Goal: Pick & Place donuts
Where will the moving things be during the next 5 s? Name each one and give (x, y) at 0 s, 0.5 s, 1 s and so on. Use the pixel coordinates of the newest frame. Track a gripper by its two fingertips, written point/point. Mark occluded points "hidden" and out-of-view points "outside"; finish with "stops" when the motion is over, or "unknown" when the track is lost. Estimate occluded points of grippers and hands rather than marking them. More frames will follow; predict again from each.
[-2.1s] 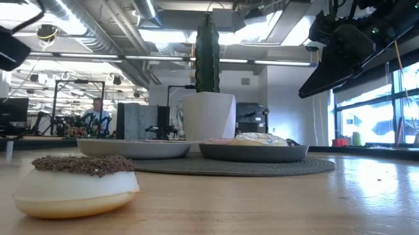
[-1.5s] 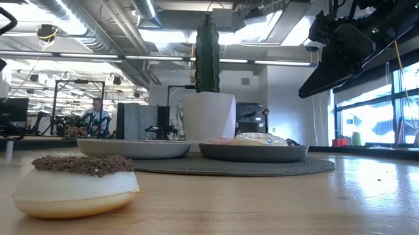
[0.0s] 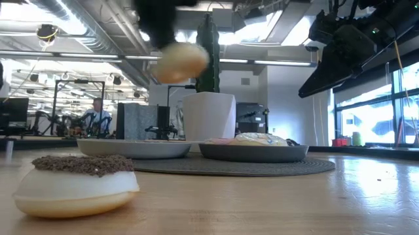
blue-iced donut: (181, 63) (222, 99) (248, 123) (248, 128) stops
robot's left gripper: (180, 66)/(180, 66) (248, 103)/(248, 103) (246, 121)/(246, 121) (248, 128)/(248, 129) (247, 128)/(247, 129) (246, 128)/(248, 129) (234, 103)/(236, 104) (218, 78)/(214, 71) (166, 108)/(146, 101) (149, 106)/(120, 101) (122, 156)/(99, 159)
robot's right gripper: (299, 93)/(299, 96) (303, 97)/(302, 99) (303, 98)/(303, 100) (303, 98)/(303, 100) (303, 98)/(303, 100) (304, 98)/(303, 100) (303, 98)/(303, 100) (306, 100)/(305, 102) stops

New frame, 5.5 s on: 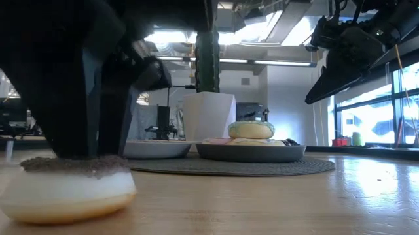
chocolate-topped white donut: (68, 190) (87, 171) (105, 153) (124, 134) (122, 138) (121, 142) stops
robot's left gripper: (109, 165)/(86, 167) (91, 136)/(90, 136) (128, 104)/(128, 104) (124, 134)/(124, 134) (122, 143)/(122, 143) (120, 145)/(120, 146) (120, 144)/(120, 146) (122, 137)/(122, 139) (131, 127)/(131, 129) (185, 99)/(185, 96) (198, 83)/(197, 77)
robot's right gripper: (307, 99)/(306, 102) (307, 99)/(306, 103) (308, 100)/(306, 103) (306, 99)/(305, 102) (306, 100)/(305, 102) (306, 100)/(305, 102) (306, 100)/(305, 102) (306, 100)/(305, 102) (306, 99)/(305, 102) (336, 48)/(319, 61) outside/(370, 40)

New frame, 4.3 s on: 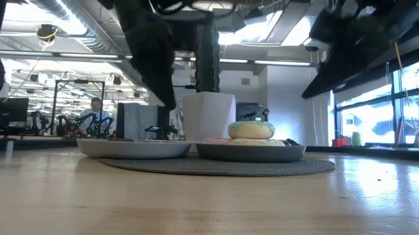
orange-topped white donut: hidden hidden hidden hidden hidden (257, 99) (218, 107) (178, 115) (160, 136) (165, 152) (162, 152)
robot's left gripper: (172, 110)/(172, 108) (199, 84)/(198, 78) (192, 82)/(190, 75) (188, 79)/(185, 71) (188, 80)/(186, 71) (171, 26)/(165, 6) (170, 16)/outside (164, 18)/(159, 1) (120, 33)/(110, 16) (93, 34)/(80, 16) (113, 37)/(104, 24)
robot's right gripper: (307, 94)/(304, 98) (406, 32)/(364, 53) outside outside outside (260, 95)/(255, 96) (197, 101)/(196, 101) (168, 104)/(168, 104) (161, 137)/(161, 137) (166, 148)/(166, 148) (164, 138)/(165, 137)

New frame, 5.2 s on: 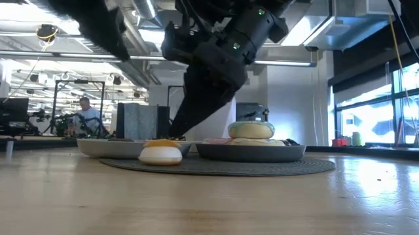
orange-topped white donut: (160, 153) (160, 153) (160, 153) (160, 153) (158, 154) (157, 134) (141, 105) (136, 107) (135, 118) (134, 128) (133, 132)
robot's left gripper: (127, 57)/(121, 48) (150, 85)/(148, 78) (159, 123)/(157, 120) (164, 152)/(162, 151) (164, 150)/(162, 150) (164, 146)/(164, 146) (141, 87)/(141, 87) (135, 116)/(135, 116) (135, 122)/(135, 122) (135, 126)/(135, 126) (134, 127)/(135, 126)
robot's right gripper: (171, 134)/(171, 135) (213, 93)/(213, 96) (245, 58)/(246, 62) (248, 57)/(249, 60) (248, 57)/(249, 61) (249, 58)/(249, 62) stops

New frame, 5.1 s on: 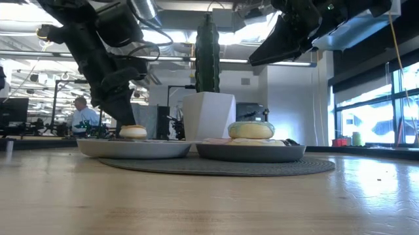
robot's left gripper: (134, 128)/(134, 128) (133, 133)/(133, 133) (132, 132)/(134, 132) (134, 123)/(138, 122) (129, 54)/(124, 43) (111, 28)/(103, 16) (113, 37)/(107, 27) (116, 54)/(109, 45) (114, 62)/(108, 53) stops
robot's right gripper: (250, 60)/(251, 64) (250, 60)/(251, 64) (250, 60)/(251, 64) (250, 61)/(251, 64) (275, 67)/(275, 72) (311, 61)/(307, 69) (314, 61)/(310, 69) (310, 67)/(307, 74) (310, 82)/(309, 87) (316, 85)/(317, 89) (320, 67)/(320, 70)

